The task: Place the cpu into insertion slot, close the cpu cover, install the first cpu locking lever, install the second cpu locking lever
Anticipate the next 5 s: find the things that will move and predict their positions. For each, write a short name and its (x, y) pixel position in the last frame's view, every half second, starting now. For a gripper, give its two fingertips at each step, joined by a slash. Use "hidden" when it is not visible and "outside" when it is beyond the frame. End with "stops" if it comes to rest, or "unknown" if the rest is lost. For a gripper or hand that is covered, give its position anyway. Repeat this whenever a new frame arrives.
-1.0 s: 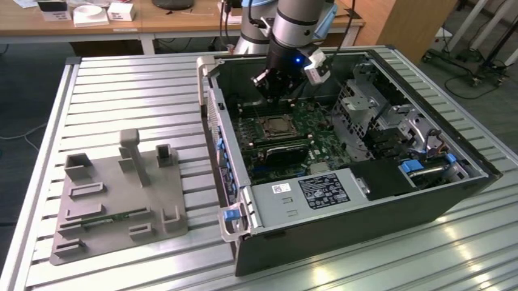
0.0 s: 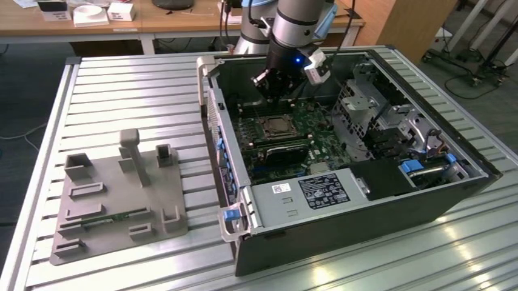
gripper: (272, 107)/(272, 107) (272, 107)/(272, 107) (272, 107)/(272, 107) (269, 107)/(269, 107) (261, 107)/(261, 107) (259, 108)/(259, 108) (258, 108)/(258, 108) (252, 108)/(252, 108) stops

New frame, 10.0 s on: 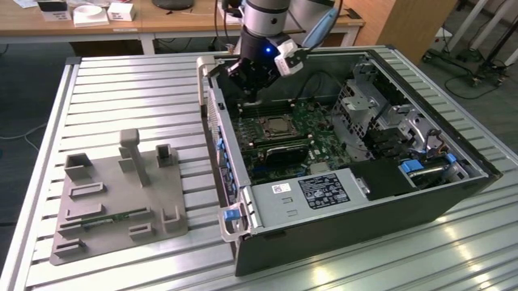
metal CPU locking lever: (258, 112) (259, 111) (259, 111) (260, 111) (260, 111) (261, 111) (261, 110) (264, 110) (269, 111) stops
gripper: (252, 99)/(252, 99) (254, 99)/(254, 99) (255, 100)/(255, 100) (256, 100)/(256, 100) (257, 100)/(257, 100) (258, 100)/(258, 100) (259, 100)/(259, 100) (261, 100)/(261, 100) stops

